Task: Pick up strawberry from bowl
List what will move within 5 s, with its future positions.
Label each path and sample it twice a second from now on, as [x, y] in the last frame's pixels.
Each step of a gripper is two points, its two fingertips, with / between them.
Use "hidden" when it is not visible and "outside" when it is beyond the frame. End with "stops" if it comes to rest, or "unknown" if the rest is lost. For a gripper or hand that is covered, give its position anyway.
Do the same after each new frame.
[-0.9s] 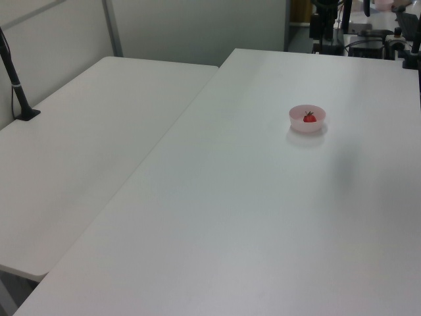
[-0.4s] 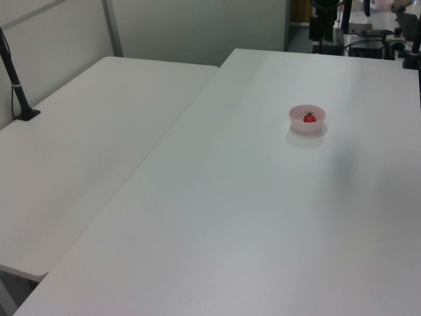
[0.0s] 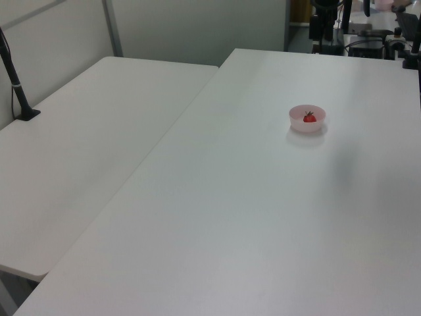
gripper: [329, 40]/[318, 52] [328, 45]/[316, 57] [323, 68]/[311, 80] [322, 97]/[310, 107] [319, 108]/[309, 117] [318, 109]/[308, 117] [320, 105]/[310, 114] [317, 107]/[307, 115] [313, 116]/[302, 124] [314, 119]/[302, 128] [313, 121]/[301, 130]

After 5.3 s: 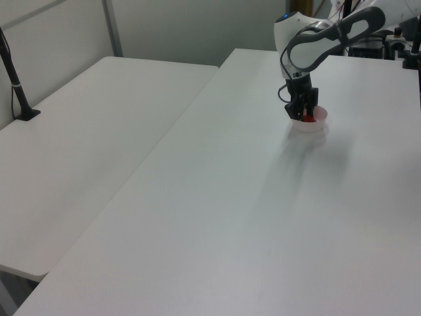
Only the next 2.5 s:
red strawberry: [309, 118] [309, 105] [312, 85] [315, 86] [316, 94] [317, 94]
gripper: [311, 121]/[303, 127] [311, 105]/[303, 111] [313, 79]/[310, 85] [313, 87]/[310, 94] [314, 71]/[308, 85] [305, 50]/[296, 66]

